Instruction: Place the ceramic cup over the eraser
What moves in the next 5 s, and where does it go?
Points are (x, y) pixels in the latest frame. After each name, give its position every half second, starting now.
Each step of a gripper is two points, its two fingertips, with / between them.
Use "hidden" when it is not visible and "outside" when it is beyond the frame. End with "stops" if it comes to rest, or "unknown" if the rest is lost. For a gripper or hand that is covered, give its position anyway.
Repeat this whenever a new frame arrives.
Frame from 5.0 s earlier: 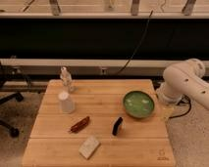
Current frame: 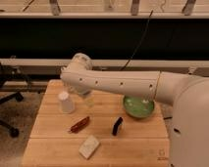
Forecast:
robot's right gripper: (90, 107)/(78, 89) (86, 107)/(74, 90) (83, 108)/(70, 90) (80, 109)/(67, 92) (79, 108)/(66, 92) (78, 107)/(65, 91) (78, 106)/(65, 91) (77, 105)/(64, 90) (77, 105)/(63, 90) (72, 104)/(58, 90) (73, 105)/(59, 92)

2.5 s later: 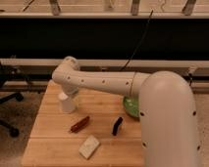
white ceramic cup: (66, 103) (66, 103) (66, 103) (66, 103) (66, 103) (66, 103) (70, 103) (74, 103) (78, 104) (82, 104) (86, 104)
robot's right gripper: (78, 107)/(65, 91) (78, 106)/(65, 91) (77, 105)/(64, 90) (77, 105)/(63, 90) (72, 104)/(58, 90) (73, 105)/(59, 92) (72, 106)/(58, 95) (70, 106)/(59, 98) (65, 103)/(63, 101) (66, 97)/(65, 96) (76, 93)/(75, 92)

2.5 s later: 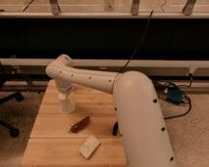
white ceramic cup: (66, 103) (70, 103) (74, 103) (78, 104) (82, 104) (86, 104) (90, 105) (93, 105) (97, 105) (101, 106) (105, 106)
robot's right gripper: (73, 105)/(59, 92) (72, 106)/(58, 95) (70, 106)/(59, 98) (65, 103)/(63, 101) (66, 97)/(65, 96) (76, 93)/(75, 92) (85, 91)/(84, 90) (92, 91)/(91, 90) (98, 93)/(97, 92) (103, 96)/(102, 95) (108, 101)/(107, 100)

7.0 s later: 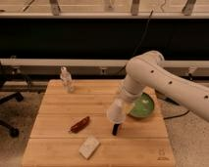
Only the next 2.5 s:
white ceramic cup: (116, 112) (117, 115) (118, 119) (117, 122) (116, 125) (115, 126)
robot's right gripper: (118, 106)/(117, 105) (122, 110)/(121, 109) (121, 114)/(120, 113) (118, 117)/(118, 116) (117, 121)/(115, 117) (120, 129)/(113, 112)

